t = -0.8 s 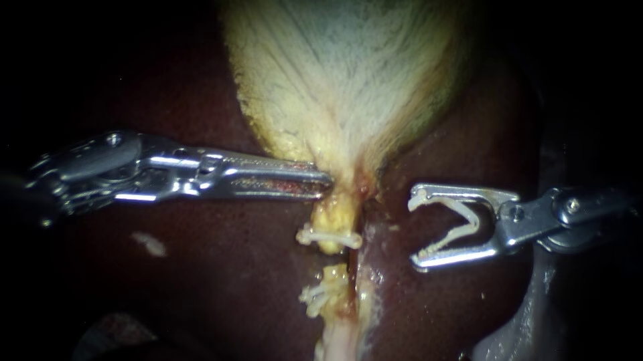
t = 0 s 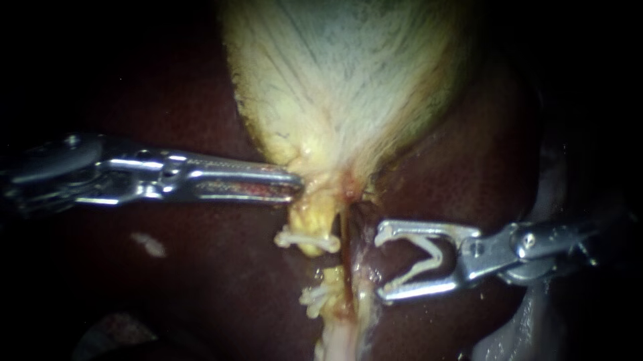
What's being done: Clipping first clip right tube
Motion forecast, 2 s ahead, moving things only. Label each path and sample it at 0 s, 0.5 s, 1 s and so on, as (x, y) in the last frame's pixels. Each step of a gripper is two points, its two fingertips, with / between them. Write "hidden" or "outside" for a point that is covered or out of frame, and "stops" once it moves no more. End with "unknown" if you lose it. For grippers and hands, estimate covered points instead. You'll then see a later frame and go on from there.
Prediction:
white surgical clip: (412, 259) (393, 272) (375, 286) (357, 300) (354, 301)
left gripper: (303, 180)/(296, 199) (298, 177)/(290, 197) (292, 174)/(284, 195) (286, 171)/(278, 193) (287, 171)/(279, 193)
right gripper: (380, 226)/(379, 298) (361, 243)/(361, 308) (342, 261)/(344, 317) (323, 279)/(327, 327) (321, 291)/(324, 316)

